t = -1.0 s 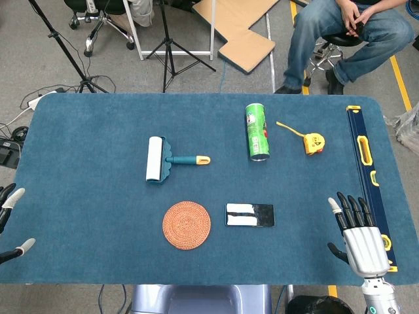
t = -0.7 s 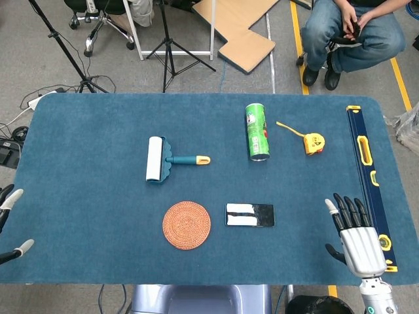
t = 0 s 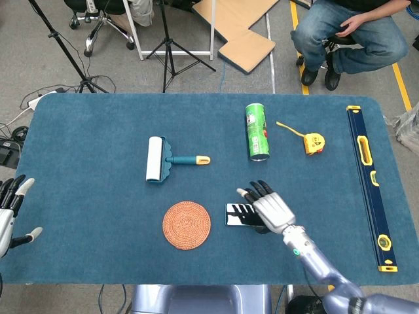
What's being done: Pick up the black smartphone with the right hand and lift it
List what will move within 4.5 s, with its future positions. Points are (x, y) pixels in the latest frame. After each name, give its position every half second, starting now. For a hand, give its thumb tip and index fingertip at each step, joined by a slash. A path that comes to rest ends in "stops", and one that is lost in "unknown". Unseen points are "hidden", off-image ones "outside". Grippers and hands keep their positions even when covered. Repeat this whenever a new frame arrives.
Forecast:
black smartphone: (250, 215) (250, 215) (250, 215) (250, 215) (249, 215) (243, 210) (240, 191) (242, 184) (243, 192) (255, 193)
left robot hand: (41, 229)/(33, 180) (42, 226)/(35, 177) (44, 226)/(37, 178) (45, 227)/(39, 178) (46, 227)/(40, 179) (46, 227)/(40, 179) (47, 229)/(43, 180) (47, 229)/(42, 180) (47, 230)/(43, 181) (49, 232)/(45, 183)
right robot hand: (257, 230)/(238, 190) (238, 227)/(220, 196) (246, 230)/(230, 200) (245, 228)/(231, 201) (243, 227)/(231, 201) (240, 221)/(228, 196) (236, 206)/(233, 175) (240, 193)/(249, 163) (244, 197)/(257, 173) (259, 194)/(268, 177)

